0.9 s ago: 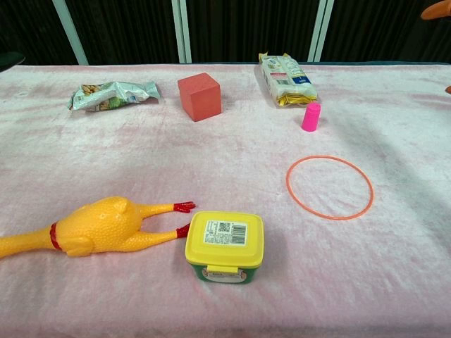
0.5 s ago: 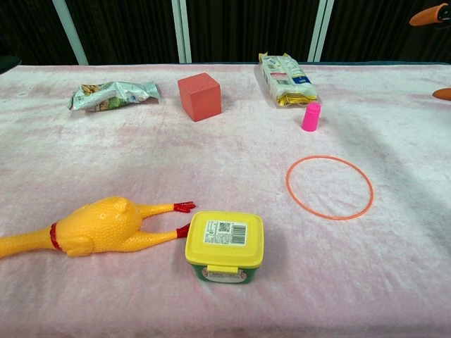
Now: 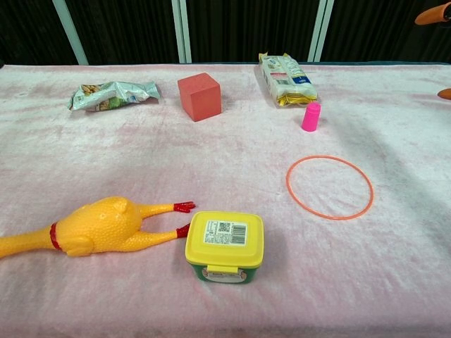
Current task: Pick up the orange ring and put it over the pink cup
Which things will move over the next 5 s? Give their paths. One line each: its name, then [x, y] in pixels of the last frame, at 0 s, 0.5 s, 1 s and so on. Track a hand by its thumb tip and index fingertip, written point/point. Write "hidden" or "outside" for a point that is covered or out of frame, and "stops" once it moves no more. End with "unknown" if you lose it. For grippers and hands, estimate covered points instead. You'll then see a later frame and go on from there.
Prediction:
orange ring: [330, 187] [330, 187] [330, 187] [330, 187] [330, 187] [324, 188] [320, 189] [318, 190] [316, 191] [314, 192] [318, 175]
right robot hand: [438, 94]/[416, 22] [450, 113]/[443, 42] [409, 199]/[388, 154] [378, 228]/[360, 202] [362, 218]/[354, 206] [353, 220]/[350, 211] [350, 220]/[346, 212] [348, 222]/[346, 216] [345, 221]/[344, 217] [342, 221]/[343, 218] [347, 205]/[348, 201]

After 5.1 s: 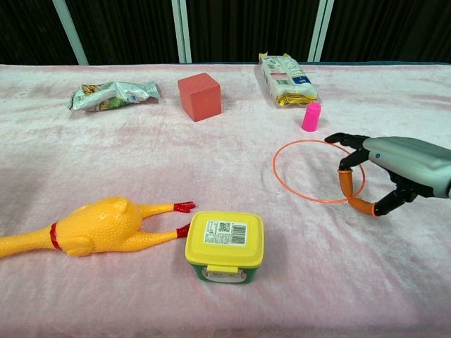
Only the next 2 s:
orange ring: [319, 171] [329, 110] [335, 100] [332, 116] [329, 128]
right robot hand: [349, 201]/[349, 197] [357, 139]/[357, 136] [356, 123]/[357, 120] [349, 137]/[346, 126] [344, 148]/[332, 117]

